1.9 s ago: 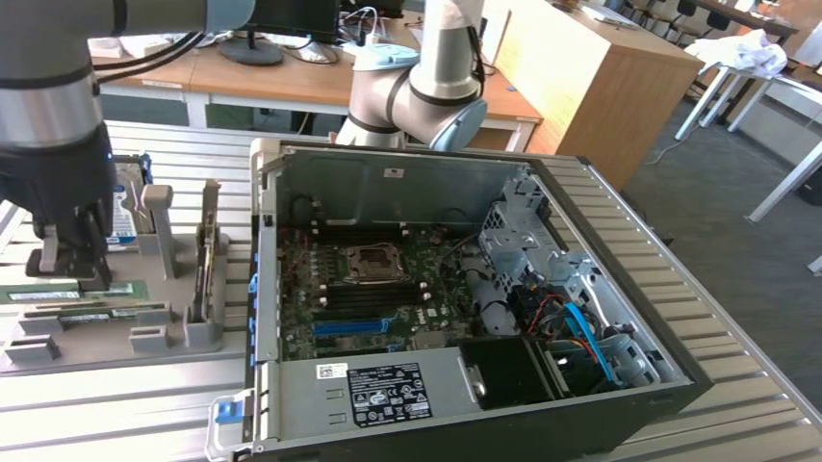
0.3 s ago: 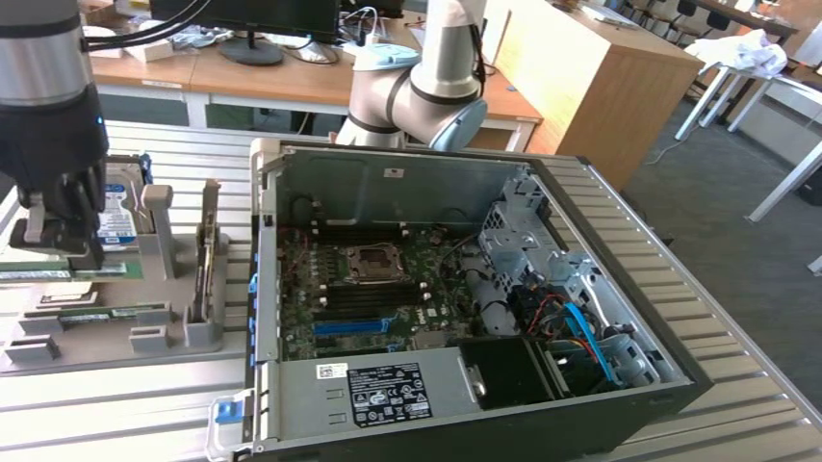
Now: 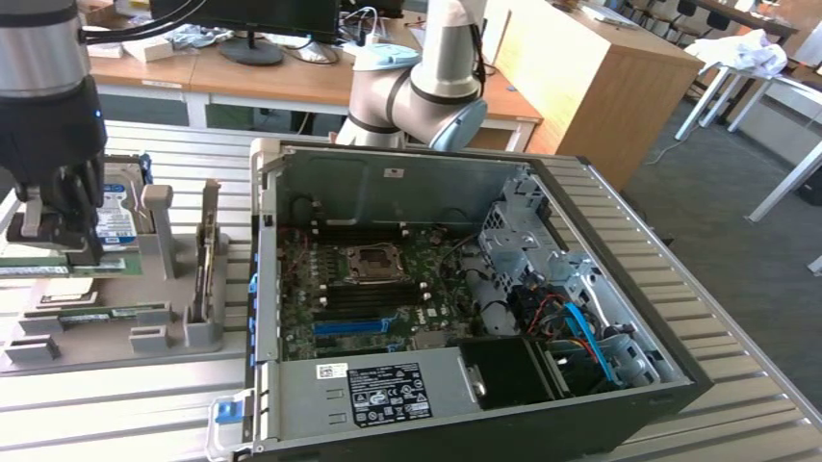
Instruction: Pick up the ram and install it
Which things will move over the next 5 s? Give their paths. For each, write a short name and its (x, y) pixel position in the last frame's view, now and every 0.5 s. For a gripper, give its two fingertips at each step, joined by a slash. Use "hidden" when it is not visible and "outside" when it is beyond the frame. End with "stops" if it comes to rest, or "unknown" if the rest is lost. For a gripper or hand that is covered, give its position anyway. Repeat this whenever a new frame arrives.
green RAM stick: (62, 266) (60, 259) (57, 251) (53, 244) (49, 235) (46, 226) (43, 218) (38, 208) (34, 199) (30, 192) (31, 189)
gripper: (89, 262)/(89, 263) (87, 256)/(87, 257) (84, 247)/(83, 248) (81, 240)/(80, 241) (77, 230)/(77, 231) (74, 221)/(73, 222) (70, 210)/(70, 212) (66, 200)/(66, 201) (63, 191)/(63, 192) (60, 182)/(59, 183) (60, 181)/(59, 182)

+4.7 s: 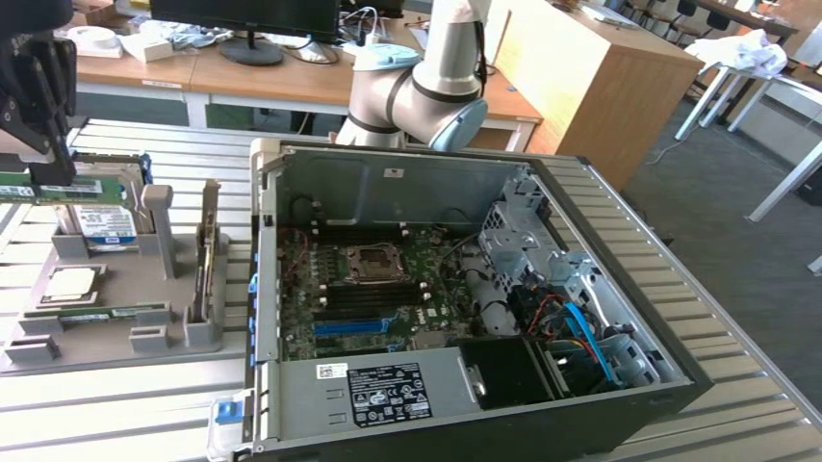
green RAM stick: (28, 189) (33, 189) (38, 189) (43, 189) (48, 189) (55, 189) (62, 189) (69, 189) (76, 189) (84, 189) (92, 189)
gripper: (60, 181)/(59, 182) (60, 181)/(59, 182) (64, 181)/(63, 182) (71, 182)/(70, 183) (78, 182)/(78, 183) (87, 182)/(87, 183) (96, 182)/(95, 183) (105, 182)/(105, 183) (114, 182)/(114, 183) (122, 182)/(122, 183) (131, 182)/(130, 183)

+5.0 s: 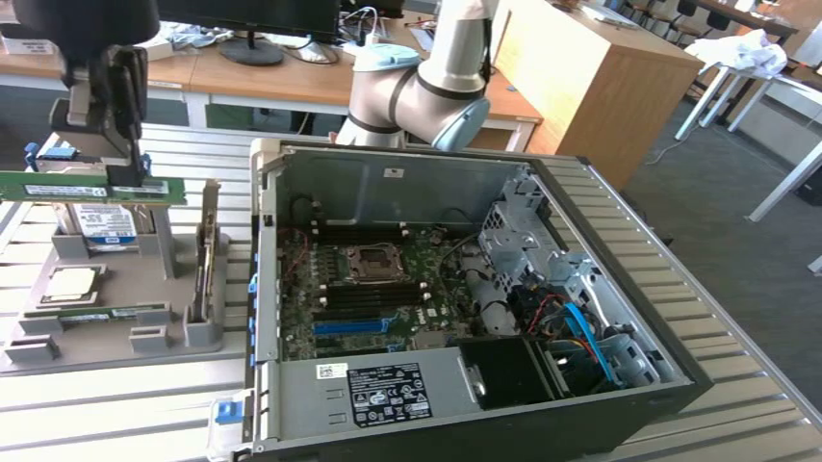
green RAM stick: (92, 189) (103, 189) (114, 189) (125, 189) (138, 189) (152, 190) (166, 190) (177, 190) (188, 191) (198, 191) (206, 192)
gripper: (131, 182)/(130, 183) (140, 183)/(139, 184) (149, 183)/(148, 184) (162, 183)/(161, 184) (173, 183)/(173, 184) (187, 184)/(187, 185) (200, 184)/(199, 185) (211, 185)/(210, 186) (221, 185)/(221, 186) (231, 185)/(230, 186) (241, 186)/(241, 186)

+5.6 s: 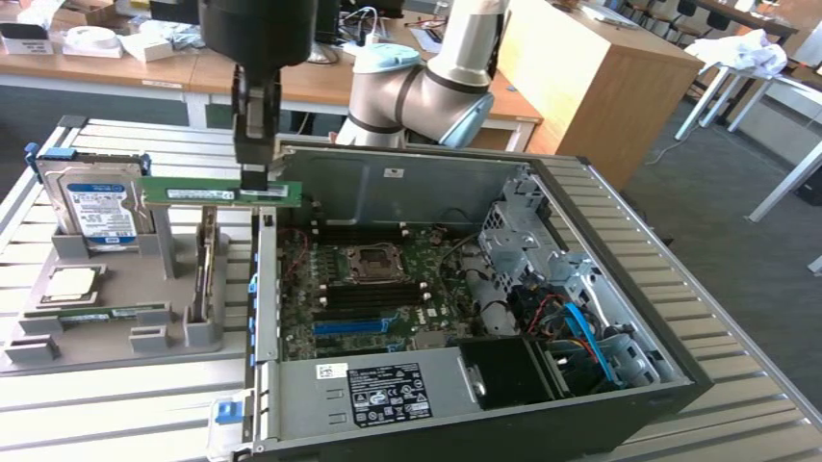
green RAM stick: (221, 193) (232, 193) (243, 193) (253, 193) (264, 194) (274, 194) (284, 194) (295, 194) (304, 194) (313, 194) (322, 195)
gripper: (253, 186)/(253, 187) (263, 186)/(263, 187) (273, 187)/(273, 187) (283, 187)/(283, 188) (294, 187)/(294, 188) (304, 188)/(304, 189) (313, 188)/(313, 189) (323, 188)/(324, 189) (334, 189)/(334, 190) (343, 189)/(344, 190) (352, 189)/(353, 190)

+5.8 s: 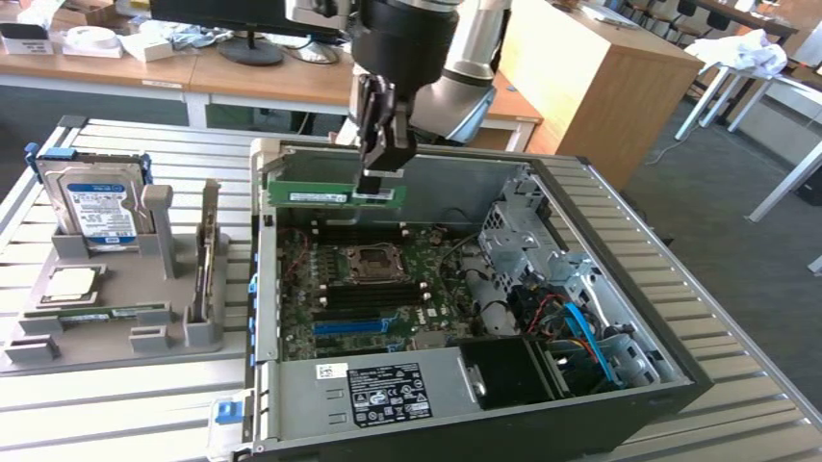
green RAM stick: (337, 195) (346, 196) (356, 196) (366, 196) (376, 197) (387, 197) (397, 198) (404, 198) stops
gripper: (365, 190)/(365, 190) (374, 190)/(375, 191) (384, 190)/(384, 191) (395, 191)/(396, 191) (407, 191)/(407, 192) (418, 191)/(419, 192) (428, 192)/(429, 192) (437, 192)/(437, 193) stops

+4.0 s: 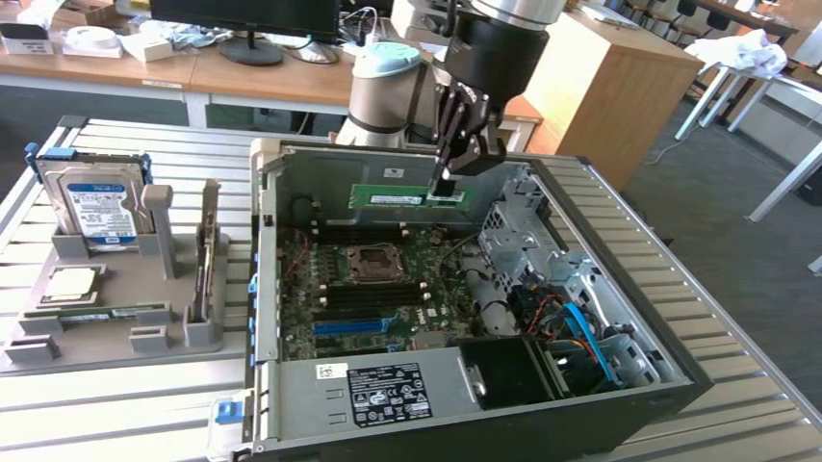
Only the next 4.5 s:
green RAM stick: (408, 198) (408, 198) (408, 197) (407, 197) (405, 190) (403, 183) stops
gripper: (440, 192)/(440, 193) (440, 192)/(440, 193) (439, 192)/(439, 193) (438, 190)/(438, 191) (434, 182)/(434, 183) (432, 179)/(432, 180) (430, 175)/(430, 176) stops

